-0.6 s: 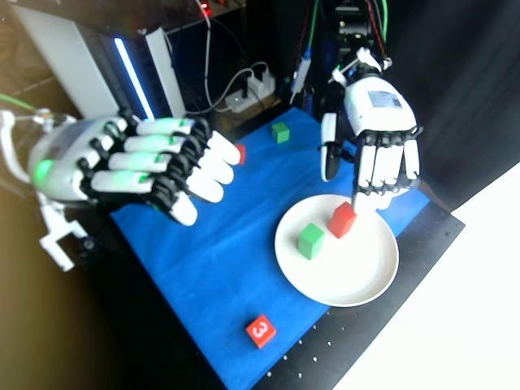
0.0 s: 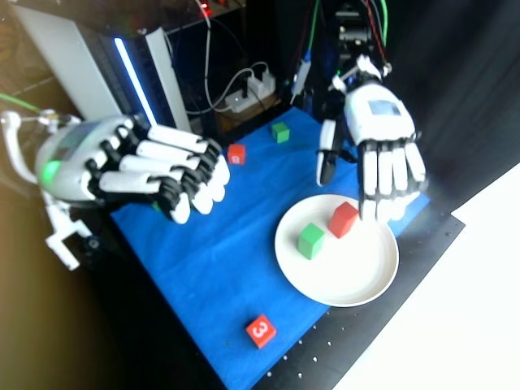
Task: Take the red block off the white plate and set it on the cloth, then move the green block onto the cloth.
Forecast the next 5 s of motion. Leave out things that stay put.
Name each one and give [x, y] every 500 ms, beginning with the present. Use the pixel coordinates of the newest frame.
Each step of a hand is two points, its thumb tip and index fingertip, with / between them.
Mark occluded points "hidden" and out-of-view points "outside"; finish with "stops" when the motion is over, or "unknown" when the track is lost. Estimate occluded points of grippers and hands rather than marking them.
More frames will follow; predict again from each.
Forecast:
tall red block: [342, 219] [342, 219] [342, 220] [343, 219] [343, 208] [325, 177] [307, 146] [292, 153] [278, 160] stops
left robot hand: [168, 174]/[224, 177] [168, 175]/[224, 180] [168, 176]/[223, 182] [168, 177]/[223, 184] [168, 178]/[224, 187] [169, 177]/[224, 185] [170, 177]/[225, 184] [169, 178]/[225, 185] [169, 179]/[224, 186] [227, 199]/[277, 209] [284, 216]/[325, 223]
right robot hand: [323, 183]/[368, 219] [323, 196]/[363, 237] [326, 208]/[358, 248] [338, 208]/[356, 233] [337, 198]/[353, 221] [321, 167]/[333, 189] [305, 136]/[313, 157] [285, 136]/[304, 162] [266, 136]/[295, 167] [293, 124]/[336, 146] [306, 117]/[347, 138]

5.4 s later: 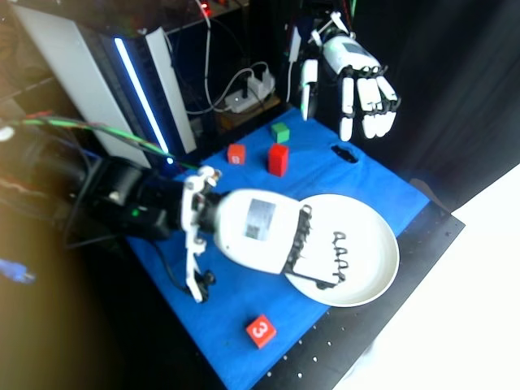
left robot hand: [299, 229]/[335, 240] [304, 233]/[337, 245] [305, 232]/[336, 241] [304, 235]/[328, 238] [304, 224]/[329, 227] [305, 209]/[332, 212] [271, 196]/[297, 199] [238, 194]/[262, 197] [223, 202]/[249, 206] [217, 195]/[251, 201] [215, 188]/[258, 196]
right robot hand: [307, 117]/[344, 138] [308, 117]/[347, 137] [307, 115]/[342, 136] [308, 114]/[343, 134] [310, 114]/[346, 135] [312, 115]/[349, 136] [315, 111]/[354, 130] [316, 106]/[355, 125] [314, 103]/[354, 121] stops

